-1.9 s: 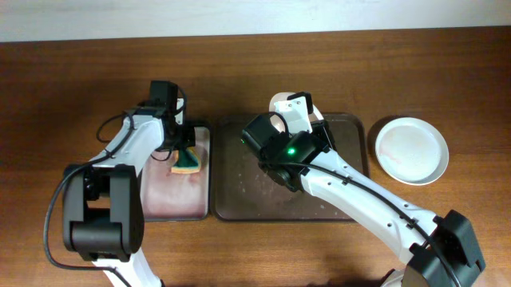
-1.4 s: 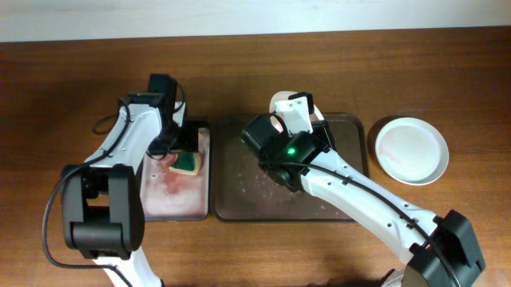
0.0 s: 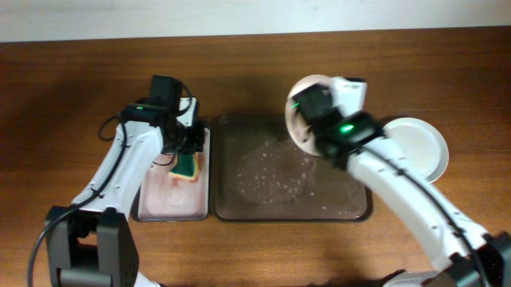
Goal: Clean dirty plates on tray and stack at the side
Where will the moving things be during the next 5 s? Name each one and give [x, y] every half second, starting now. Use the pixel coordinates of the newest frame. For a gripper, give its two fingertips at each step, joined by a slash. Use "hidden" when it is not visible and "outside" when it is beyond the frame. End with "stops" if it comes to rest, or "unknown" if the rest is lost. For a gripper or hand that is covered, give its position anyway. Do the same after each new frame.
pale pink plate: [315, 115] [354, 121] [324, 124] [319, 114] [318, 111] [344, 122] [385, 140] [411, 151] stops
robot's left gripper: [197, 144]/[197, 144] [219, 150]/[219, 150] [219, 150]/[219, 150] [219, 150]/[219, 150] [219, 150]/[219, 150] [219, 150]/[219, 150] [219, 150]/[219, 150] [216, 153]/[216, 153] [205, 159]/[205, 159] [210, 156]/[210, 156] [210, 146]/[210, 146]
robot's right gripper: [353, 121]/[353, 121] [390, 134]/[390, 134] [358, 122]/[358, 121] [345, 114]/[345, 114] [348, 109]/[348, 109] [407, 126]/[407, 126] [451, 161]/[457, 169] [393, 142]/[402, 148] [370, 142]/[380, 146] [377, 152]/[384, 153] [376, 171]/[376, 171]

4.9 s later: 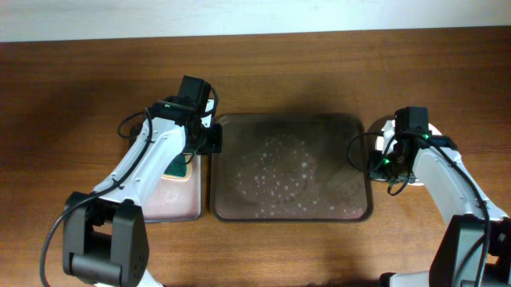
large dark tray: [292, 167] [284, 167] [280, 167] stops
robot's left gripper: [210, 146]/[210, 146] [210, 146]/[210, 146] [208, 143]/[213, 143] [163, 147]/[201, 141] [148, 159]/[190, 154] [137, 183]/[181, 178] [137, 183]/[181, 178] [137, 184]/[181, 179] [137, 184]/[181, 179] [137, 184]/[181, 179] [127, 185]/[172, 179]
robot's right gripper: [376, 173]/[376, 173] [365, 162]/[365, 162] [360, 156]/[366, 158] [352, 137]/[389, 141] [368, 151]/[412, 151] [373, 176]/[419, 175] [379, 172]/[426, 171] [364, 170]/[410, 161] [351, 177]/[392, 170] stops

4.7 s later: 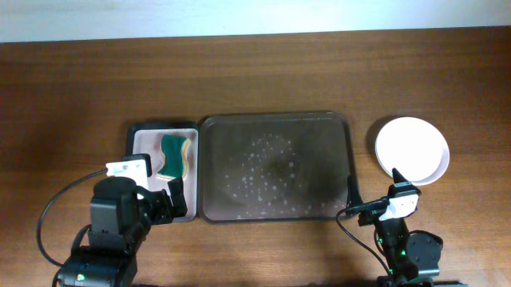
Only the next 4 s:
robot's left gripper: [137, 184]/[181, 179] [126, 185]/[169, 178] [133, 183]/[175, 181] stops

